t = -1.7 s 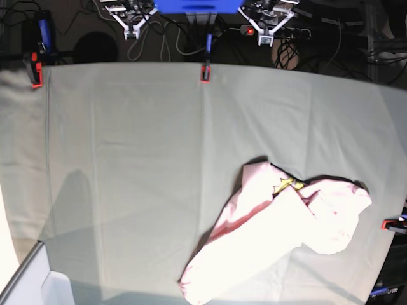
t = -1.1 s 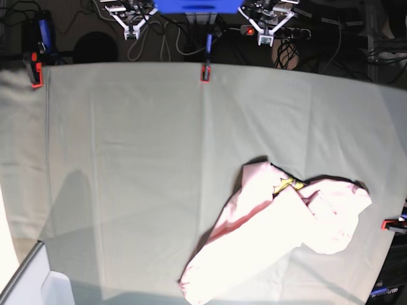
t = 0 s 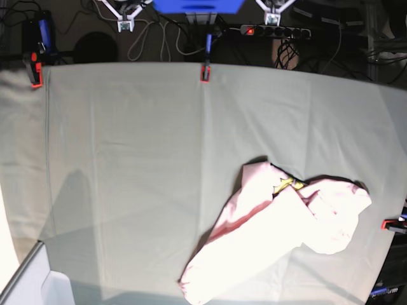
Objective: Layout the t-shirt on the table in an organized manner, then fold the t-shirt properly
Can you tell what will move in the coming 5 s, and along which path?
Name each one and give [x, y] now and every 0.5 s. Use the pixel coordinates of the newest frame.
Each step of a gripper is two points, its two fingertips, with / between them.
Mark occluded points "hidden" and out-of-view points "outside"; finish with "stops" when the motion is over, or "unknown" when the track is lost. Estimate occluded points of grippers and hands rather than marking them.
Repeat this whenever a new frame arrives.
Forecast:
pink t-shirt: [273, 229] [273, 229] [273, 229] [273, 229] [273, 229] [273, 229] [273, 229] [273, 229] [273, 229] [253, 223] [228, 215]
robot's left gripper: [266, 1]/[266, 1] [274, 2]/[274, 2] [289, 39]/[289, 39] [322, 103]/[322, 103] [325, 158]/[293, 164] [317, 186]/[288, 196] [308, 203]/[282, 215] [296, 200]/[270, 213] [278, 209]/[277, 210] [152, 197]/[151, 197] [93, 163]/[92, 163]
robot's right gripper: [135, 4]/[134, 4] [118, 9]/[117, 9] [108, 51]/[106, 51] [120, 113]/[119, 113] [123, 130]/[117, 130] [122, 134]/[111, 133] [128, 120]/[107, 119] [123, 120]/[102, 120] [117, 118]/[96, 118] [61, 117]/[41, 114] [10, 104]/outside

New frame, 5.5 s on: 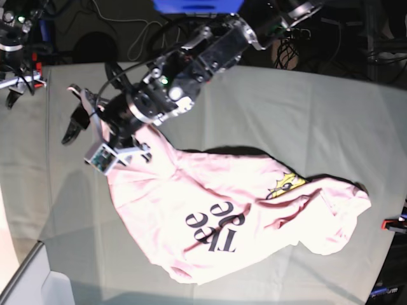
pink t-shirt: [223, 206] [223, 206] [223, 206] [222, 205] [219, 202] [216, 199] [215, 198] [211, 190] [206, 178] stops
robot's left gripper: [90, 158]/[70, 140] [246, 180]/[215, 176] [356, 129]/[335, 140] [351, 114]/[332, 127] [351, 120]/[332, 133] [341, 122]/[322, 134] [339, 122]/[319, 134] [332, 145]/[312, 157] [329, 183]/[312, 199] [308, 193]/[290, 207] [292, 215]/[291, 216]
robot's right gripper: [9, 103]/outside [73, 157]/[48, 157] [125, 184]/[104, 185] [135, 178]/[117, 177] [106, 166]/[105, 166] [108, 165]/[93, 166] [113, 169]/[93, 169] [105, 157]/[104, 157] [97, 121]/[96, 121] [98, 113]/[97, 113] [98, 114]/[97, 114]

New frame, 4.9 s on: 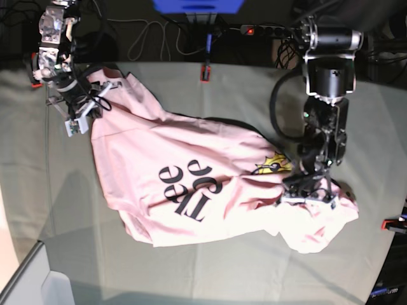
pink t-shirt: [204, 176] [204, 186] [198, 188] [194, 188] [193, 188] [191, 188] [191, 188] [191, 188] [191, 188] [196, 185] [205, 180]
robot's left gripper: [292, 202]/[292, 203] outside outside [294, 255]/[267, 263] [315, 173]/[296, 182] [296, 188]/[277, 197] [280, 190]/[260, 198] [297, 183]/[279, 193] [295, 189]/[289, 192] [295, 171]/[295, 171] [372, 163]/[372, 163]
robot's right gripper: [98, 114]/[97, 114] [97, 113]/[96, 113] [90, 99]/[89, 99] [96, 102]/[95, 102] [96, 105]/[95, 105] [96, 104]/[95, 104] [96, 105]/[95, 105] [96, 108]/[95, 108] [92, 108]/[92, 108] [92, 115]/[92, 115] [76, 148]/[75, 148]

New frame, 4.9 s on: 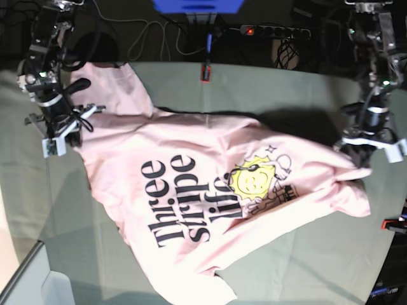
pink t-shirt: [202, 180] [218, 177] [214, 187] [213, 190] [212, 189] [212, 189] [212, 189] [216, 186] [215, 181] [202, 178] [202, 177]
robot's left gripper: [358, 165]/[358, 165] [398, 128]/[397, 128] [396, 160]/[396, 160] [364, 179]/[358, 185] [382, 129]/[360, 150] [369, 119]/[349, 141] [358, 135]/[355, 138] [365, 130]/[365, 131] outside outside [375, 131]/[371, 136]
robot's right gripper: [79, 142]/[78, 142] [72, 133]/[71, 133] [71, 164]/[70, 164] [79, 162]/[78, 162] [78, 157]/[77, 157] [78, 153]/[77, 153] [77, 153]/[76, 153] [77, 150]/[76, 150] [63, 137]/[62, 137] [35, 138]/[34, 138] [43, 133]/[42, 133]

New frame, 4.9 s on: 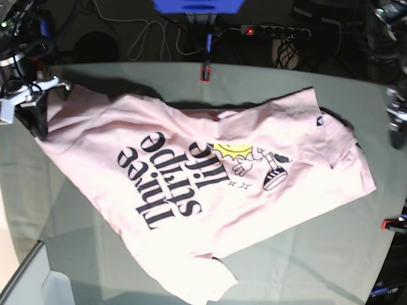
pink t-shirt: [202, 177] [203, 176] [203, 176] [203, 176] [203, 176] [203, 184] [209, 206] [210, 231] [210, 256] [212, 271] [216, 252]
robot's left gripper: [396, 143]/[395, 145] [332, 105]/[325, 111] [318, 95]/[308, 104] [310, 93]/[303, 99] [312, 102]/[311, 103] [375, 167]/[374, 167] [378, 240]/[377, 241] outside outside outside outside
robot's right gripper: [43, 134]/[42, 134] [47, 134]/[47, 134] [49, 134]/[48, 134] [49, 133]/[48, 133] [49, 132]/[48, 132] [44, 155]/[43, 155] [51, 210]/[49, 210] [31, 303]/[29, 303] outside outside outside

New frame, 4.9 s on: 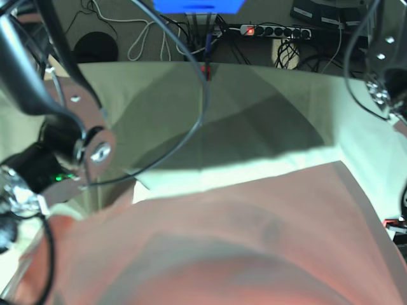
pink t-shirt: [216, 254] [213, 241] [206, 223] [205, 220] [205, 220] [205, 220] [206, 219] [206, 219] [205, 217] [197, 204] [208, 176]
robot's left gripper: outside [379, 302]/[378, 302] [369, 269]/[353, 284] [353, 193]/[332, 207] [347, 158]/[330, 174] [335, 163]/[334, 164] [336, 161]/[335, 161] [337, 160]/[336, 161] [339, 158]/[338, 159] [364, 167]/[363, 168] [399, 132]/[398, 133]
robot's right gripper: outside outside outside [75, 274]/[49, 271] [62, 211]/[37, 207] [71, 191]/[49, 185] [89, 197]/[69, 189] [83, 197]/[72, 192] [66, 186]/[65, 185] [19, 187]/[18, 187] outside

